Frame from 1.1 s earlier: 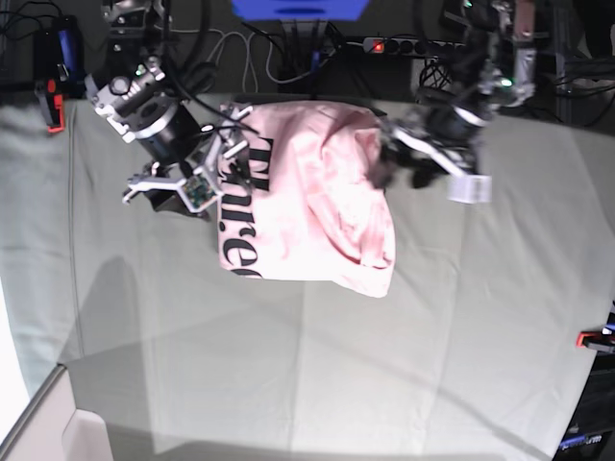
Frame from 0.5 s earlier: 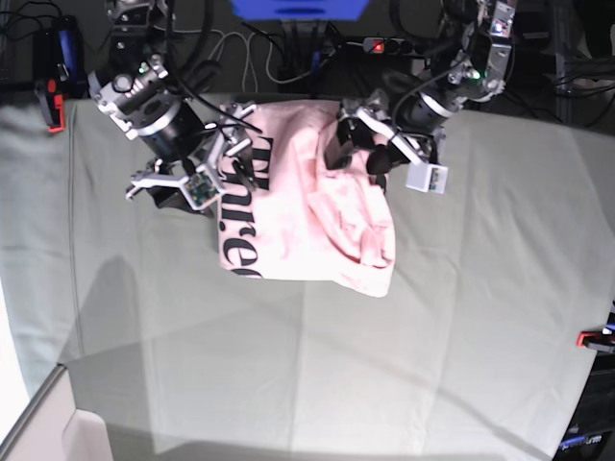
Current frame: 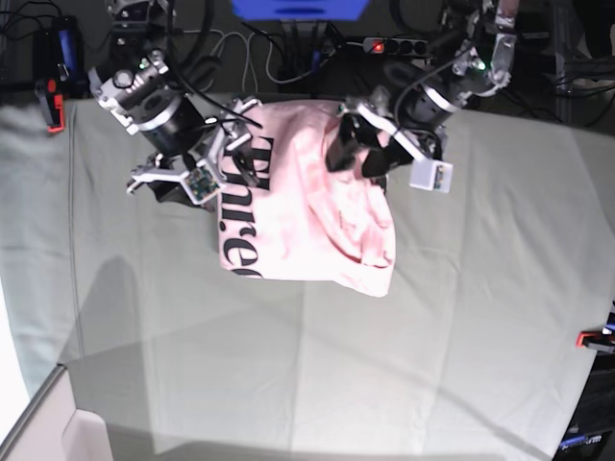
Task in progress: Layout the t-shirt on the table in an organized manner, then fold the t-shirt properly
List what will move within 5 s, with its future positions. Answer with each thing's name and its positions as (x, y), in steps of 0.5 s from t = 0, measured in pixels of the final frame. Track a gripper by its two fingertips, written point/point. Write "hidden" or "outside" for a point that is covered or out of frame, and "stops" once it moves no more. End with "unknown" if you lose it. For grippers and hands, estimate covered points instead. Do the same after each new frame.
pink printed t-shirt: (304, 195) (304, 195) (305, 194) (308, 193) (304, 190) (297, 188) (297, 187) (297, 192) (296, 216) (270, 220) (233, 209)
robot's left gripper: (365, 171)/(333, 165) (362, 161)/(340, 158) (385, 167)/(373, 166) (387, 150)/(386, 151) (405, 158)/(370, 158) (426, 199)/(385, 201) (401, 198)/(363, 204) (394, 197)/(358, 205) (347, 219)/(341, 220) (264, 285)/(259, 280) (228, 267)/(226, 259)
robot's right gripper: (249, 180)/(213, 203) (249, 175)/(213, 198) (249, 175)/(213, 198) (249, 175)/(213, 198) (279, 166)/(259, 182) (234, 164)/(218, 173) (228, 184)/(209, 193) (226, 182)/(207, 192) (171, 198)/(151, 205) (80, 192)/(61, 193) (70, 174)/(51, 174)

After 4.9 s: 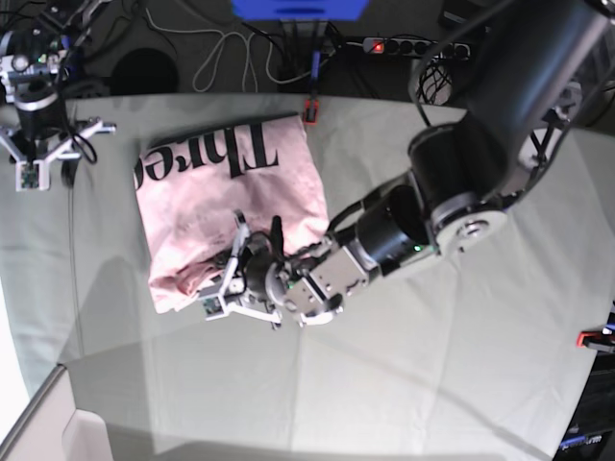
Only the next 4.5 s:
robot's left gripper: (228, 264)/(226, 258) (211, 273)/(205, 251) (190, 300)/(182, 278) (408, 390)/(387, 385) (584, 187)/(568, 194) (599, 132)/(585, 141) (577, 109)/(562, 117) (519, 36)/(519, 36) (423, 24)/(423, 25) (406, 27)/(405, 27)
robot's right gripper: (69, 180)/(50, 180) (70, 174)/(51, 174) (71, 156)/(52, 157) (91, 181)/(73, 180) (132, 172)/(129, 172) (173, 149)/(171, 149) (154, 143)/(152, 143) (107, 61)/(106, 61) (183, 31)/(182, 31) (202, 15)/(201, 15)

